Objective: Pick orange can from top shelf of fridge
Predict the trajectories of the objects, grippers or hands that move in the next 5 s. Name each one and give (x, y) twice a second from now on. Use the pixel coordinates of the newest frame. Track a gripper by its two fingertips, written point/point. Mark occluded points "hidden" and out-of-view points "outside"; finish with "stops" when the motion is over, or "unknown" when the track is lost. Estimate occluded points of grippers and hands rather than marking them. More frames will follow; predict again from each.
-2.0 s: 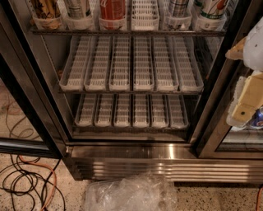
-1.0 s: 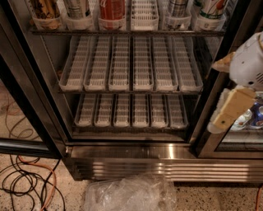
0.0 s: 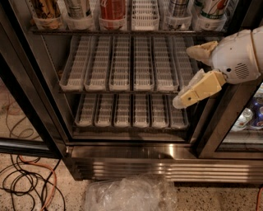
robot gripper: (187, 51)/(174, 104) (175, 46)/(160, 100) (154, 38)/(139, 92) (128, 29)/(116, 81) (110, 27)/(101, 78) (97, 23)/(88, 77) (85, 9)/(69, 70) (73, 0)/(54, 58) (74, 6)/(49, 65) (77, 11)/(44, 72) (79, 10)/(44, 70)

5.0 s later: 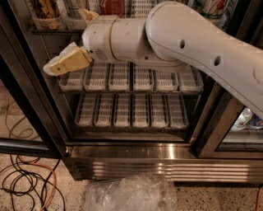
robot gripper: (79, 10)/(44, 70) (81, 2)/(41, 62) (77, 4)/(36, 61) (72, 9)/(31, 65) (66, 15)/(25, 68) (65, 12)/(24, 66) (62, 5)/(23, 60) (60, 4)/(22, 55) (57, 0)/(19, 44) (52, 0)/(17, 33) (48, 0)/(18, 25)

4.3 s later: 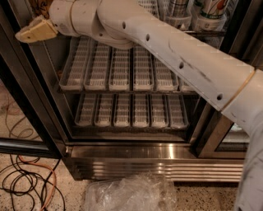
orange can: (46, 12) (46, 11) (46, 11) (44, 10) (43, 9) (43, 8) (45, 4) (45, 5) (45, 11) (51, 16) (70, 19)
robot gripper: (53, 0)/(16, 36) (50, 0)/(18, 27) (46, 0)/(19, 19) (42, 0)/(22, 11) (39, 0)/(23, 8) (39, 0)/(23, 6) (42, 0)/(26, 2) (42, 0)/(26, 2) (41, 0)/(24, 6) (46, 0)/(28, 9) (63, 0)/(46, 11)

